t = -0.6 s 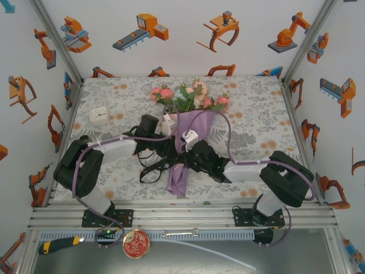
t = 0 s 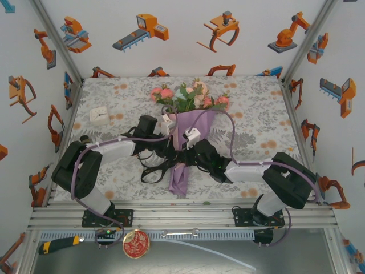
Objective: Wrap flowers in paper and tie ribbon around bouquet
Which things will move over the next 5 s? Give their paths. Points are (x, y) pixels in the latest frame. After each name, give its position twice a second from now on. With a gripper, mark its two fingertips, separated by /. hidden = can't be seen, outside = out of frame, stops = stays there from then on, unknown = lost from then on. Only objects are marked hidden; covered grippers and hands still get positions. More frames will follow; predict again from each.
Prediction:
black printed ribbon: (163, 166) (164, 165) (166, 164) (167, 164) (168, 163) (168, 162) (172, 160) (173, 158) (173, 155) (175, 161) (177, 161)
robot's left gripper: (180, 149)/(180, 149) (179, 146)/(179, 146) (178, 144)/(178, 144) (179, 144)/(179, 144) (179, 144)/(179, 144) (175, 142)/(180, 143) (149, 155)/(157, 154) (158, 168)/(164, 167) (136, 155)/(136, 155) (119, 161)/(119, 161) (117, 161)/(118, 161)
robot's right gripper: (179, 146)/(180, 146) (185, 153)/(186, 153) (187, 146)/(194, 142) (178, 144)/(184, 141) (178, 141)/(181, 139) (181, 136)/(181, 136) (187, 131)/(187, 131) (188, 132)/(188, 132) (211, 134)/(211, 134) (230, 154)/(230, 154) (234, 157)/(235, 158)

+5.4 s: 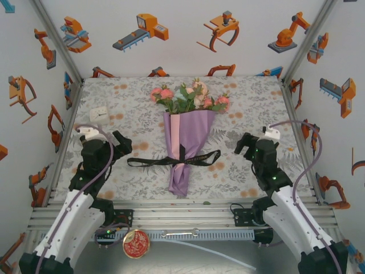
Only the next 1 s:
robot's left gripper: (104, 140)/(122, 133) (98, 140)/(118, 136) (100, 131)/(119, 128)
robot's right gripper: (246, 136)/(263, 142) (252, 133)/(270, 137) (251, 128)/(270, 133)

